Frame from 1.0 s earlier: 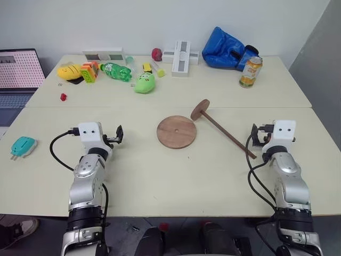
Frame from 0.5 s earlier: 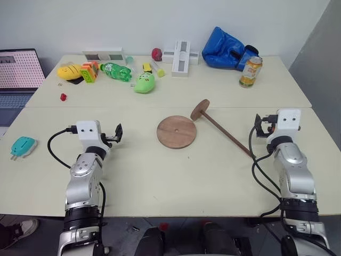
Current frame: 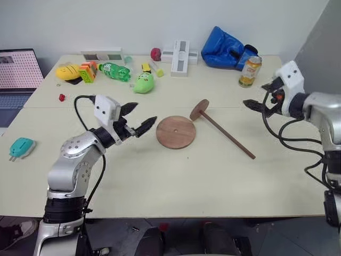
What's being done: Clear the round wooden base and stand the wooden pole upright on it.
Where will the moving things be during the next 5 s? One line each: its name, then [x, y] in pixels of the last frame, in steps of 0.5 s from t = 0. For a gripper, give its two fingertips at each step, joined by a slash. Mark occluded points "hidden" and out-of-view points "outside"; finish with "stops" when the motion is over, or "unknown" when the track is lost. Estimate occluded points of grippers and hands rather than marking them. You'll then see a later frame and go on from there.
wooden pole with disc top: [216, 124] [216, 124] [216, 124] [216, 124] [213, 125] [196, 95] [179, 66] [177, 76] [178, 77] [171, 77] [163, 83]
left gripper: [157, 116]/[139, 103] [188, 159]/[174, 138] [187, 160]/[170, 140] [189, 159]/[172, 140] [189, 161]/[172, 141] [174, 159]/[154, 144] [158, 157]/[136, 148] [155, 152]/[132, 143] [156, 153]/[133, 144] [158, 155]/[134, 145] [157, 156]/[134, 146]
right gripper: [243, 101]/[261, 86] [215, 132]/[225, 118] [207, 137]/[217, 121] [214, 140]/[220, 126] [216, 134]/[220, 129] [193, 110]/[198, 106] [171, 85]/[176, 83] [169, 92]/[174, 91] [169, 93]/[174, 92] [164, 94]/[170, 93] [159, 101]/[165, 99]

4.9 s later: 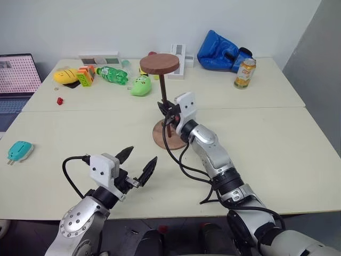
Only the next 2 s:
wooden pole with disc top: [163, 84] [167, 79] [167, 79] [167, 89] [168, 87]
right gripper: [158, 102]/[165, 100] [162, 97]/[168, 95] [162, 97]/[168, 95] [161, 105]/[167, 102] [163, 127]/[173, 118]

